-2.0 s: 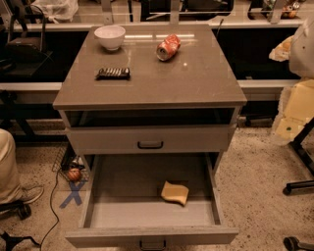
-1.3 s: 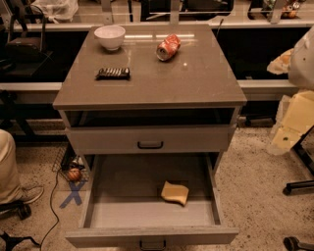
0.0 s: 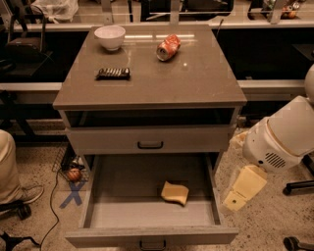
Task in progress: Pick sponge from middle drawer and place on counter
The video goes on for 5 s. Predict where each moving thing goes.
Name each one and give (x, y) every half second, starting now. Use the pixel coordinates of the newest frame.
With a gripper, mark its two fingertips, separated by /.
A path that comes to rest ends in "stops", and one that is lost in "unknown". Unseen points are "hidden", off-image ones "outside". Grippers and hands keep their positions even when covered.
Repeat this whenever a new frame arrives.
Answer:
robot gripper with yellow fingers: (226, 210)/(231, 142) (221, 211)/(227, 153) (215, 212)/(223, 164) (207, 209)/(214, 164) (199, 206)/(206, 165) (191, 204)/(197, 166) (181, 203)/(186, 168) (177, 203)/(182, 170) (173, 205)/(179, 172) (170, 206)/(177, 175) (171, 203)/(176, 182)

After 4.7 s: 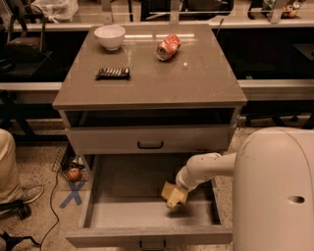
yellow sponge: (175, 193) (175, 193) (179, 192) (184, 191) (189, 190) (208, 189) (226, 171) (242, 142) (244, 124) (236, 103) (221, 64)
robot gripper with yellow fingers: (169, 206)/(176, 175) (171, 202)/(176, 185) (175, 200)/(179, 186) (181, 199)/(184, 183) (186, 198)/(189, 180) (204, 197)/(208, 178) (221, 181)/(226, 160) (236, 153)/(244, 131) (238, 135)/(246, 112) (231, 114)/(239, 92) (215, 75)/(225, 52)

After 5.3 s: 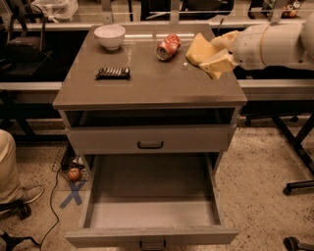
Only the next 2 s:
yellow sponge: (205, 55) (187, 56) (179, 59) (175, 62) (174, 73)
robot gripper with yellow fingers: (200, 66)/(209, 44) (182, 64)/(191, 44) (175, 66)/(182, 47) (172, 68)/(179, 44) (173, 76)/(180, 39)

